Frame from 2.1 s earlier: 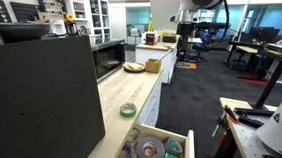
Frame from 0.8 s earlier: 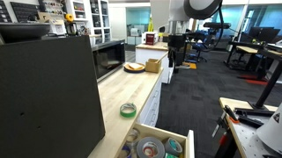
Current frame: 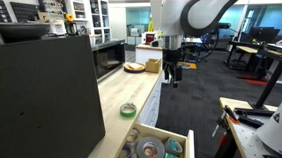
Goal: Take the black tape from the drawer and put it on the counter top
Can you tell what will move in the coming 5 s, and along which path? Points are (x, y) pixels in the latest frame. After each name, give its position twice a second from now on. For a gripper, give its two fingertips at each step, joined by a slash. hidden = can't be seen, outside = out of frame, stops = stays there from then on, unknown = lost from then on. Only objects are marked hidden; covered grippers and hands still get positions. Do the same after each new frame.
gripper: (167, 79)/(174, 87) (165, 83)/(174, 92) (162, 98)/(174, 110) (161, 108)/(174, 123) (161, 107)/(174, 122) (155, 119)/(167, 137) (151, 142)/outside (149, 153)/outside (150, 153)/outside outside outside

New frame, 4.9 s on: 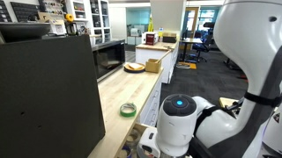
black tape roll: hidden hidden hidden hidden hidden hidden hidden hidden hidden (165, 148) (155, 124)
gripper: outside outside outside outside outside outside outside outside outside (159, 137)/(160, 140) (152, 113)/(152, 115)

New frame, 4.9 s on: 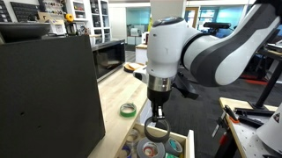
black tape roll: (157, 129) (150, 111) (146, 106) (135, 106) (126, 103) (126, 101) (125, 105) (122, 108) stops
gripper: (154, 118)/(154, 121) (149, 102)/(149, 104) (147, 96)/(147, 97) (136, 101)/(135, 102) (129, 97)/(128, 98) (129, 95)/(129, 97) (128, 95)/(127, 97) (125, 91)/(121, 98) (118, 96)/(113, 109) (125, 97)/(121, 111) (140, 113)/(140, 131)

